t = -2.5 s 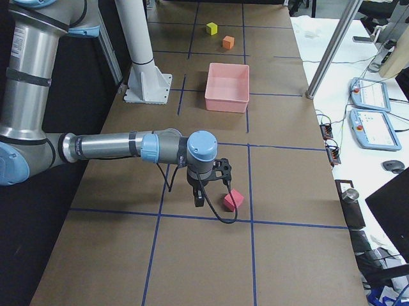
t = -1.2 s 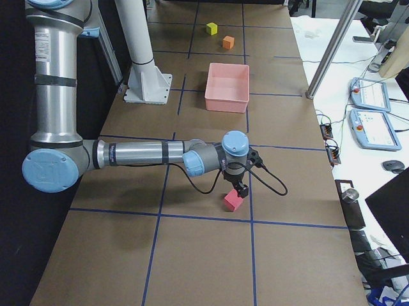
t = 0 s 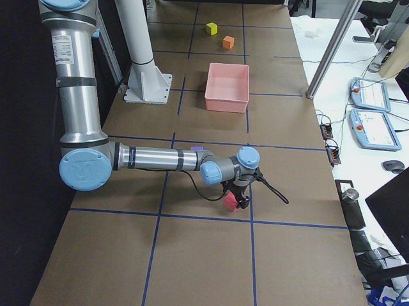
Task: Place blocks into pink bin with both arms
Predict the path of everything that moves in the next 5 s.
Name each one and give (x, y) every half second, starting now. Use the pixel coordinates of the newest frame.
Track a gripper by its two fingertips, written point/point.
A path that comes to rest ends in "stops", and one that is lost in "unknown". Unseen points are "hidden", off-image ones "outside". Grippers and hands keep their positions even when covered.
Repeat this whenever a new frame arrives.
red block: (233, 201) (234, 181) (235, 160) (233, 134) (227, 97) (227, 94) stops
robot's left gripper: outside outside outside outside outside outside (234, 6)/(228, 11) (231, 22)/(225, 27) (229, 30)/(224, 35) (230, 36)/(225, 42) (228, 40)/(224, 44)
robot's right gripper: (225, 191)/(238, 206) (229, 192)/(238, 202) (235, 171)/(241, 182) (235, 125)/(236, 135) (229, 93)/(227, 101) (226, 77)/(222, 85) (226, 74)/(221, 84) (230, 80)/(229, 91) (232, 85)/(231, 97) stops

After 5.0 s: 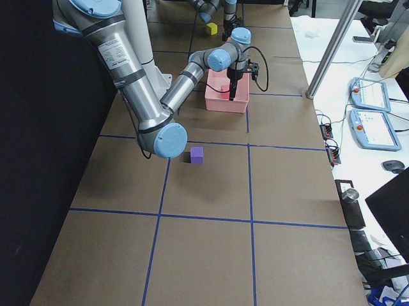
orange block: hidden hidden (238, 40) (230, 60) (220, 79) (217, 78) (216, 78) (216, 78) (216, 78) hidden hidden
purple block: (197, 155) (197, 155) (197, 155) (197, 155) (197, 155) (197, 155) (197, 155) (197, 155) (199, 148) (205, 126) (211, 104)
robot's left gripper: (228, 40)/(224, 44) (231, 40)/(227, 43) (237, 37)/(235, 41) (230, 50)/(230, 54) (221, 55)/(223, 62) (220, 51)/(220, 59) (220, 51)/(220, 58) (220, 51)/(220, 58) (223, 47)/(223, 55) (234, 31)/(230, 38) (230, 16)/(225, 22)
robot's right gripper: (232, 87)/(231, 100) (235, 92)/(236, 105) (231, 111)/(236, 124) (222, 128)/(229, 143) (212, 142)/(218, 157) (207, 140)/(209, 156) (203, 141)/(204, 155) (199, 147)/(200, 161) (197, 149)/(198, 161) (199, 138)/(199, 148) (210, 106)/(209, 115)

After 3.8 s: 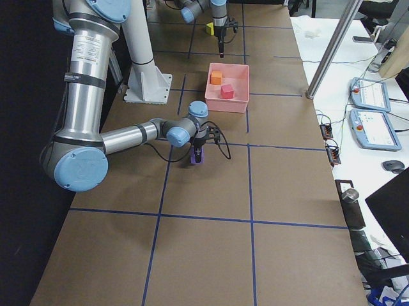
purple block: (197, 155) (203, 133) (209, 111) (213, 96) (215, 97) stops
robot's left gripper: (221, 50)/(221, 57) (231, 37)/(228, 45) (233, 20)/(228, 26) (223, 14)/(217, 20) (217, 17)/(211, 21) (215, 17)/(209, 21) (215, 17)/(209, 22) (215, 17)/(209, 22) (214, 20)/(208, 24) (212, 23)/(206, 27) (213, 27)/(208, 31)
robot's right gripper: (197, 149)/(198, 162) (197, 145)/(198, 154) (206, 118)/(206, 127) (216, 84)/(214, 92) (220, 69)/(216, 76) (218, 65)/(214, 75) (216, 69)/(212, 79) (216, 71)/(211, 81) (216, 73)/(211, 83) (215, 76)/(211, 86) (215, 77)/(211, 87)

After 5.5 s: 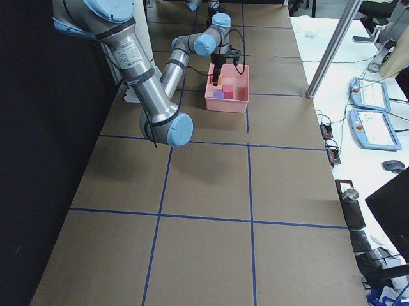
yellow block: hidden hidden (233, 27) (230, 49) (233, 70) (238, 84) stops
robot's left gripper: (213, 30)/(209, 32) (223, 29)/(220, 31) (234, 29)/(232, 32) (231, 52)/(231, 57) (229, 57)/(229, 66) (227, 49)/(226, 57) (236, 31)/(232, 39) (243, 6)/(238, 12) outside outside outside
robot's right gripper: (218, 75)/(215, 86) (225, 84)/(226, 96) (227, 107)/(232, 120) (219, 133)/(227, 148) (212, 141)/(220, 157) (204, 146)/(212, 163) (190, 165)/(198, 184) (190, 179)/(195, 200) (195, 177)/(196, 199) stops

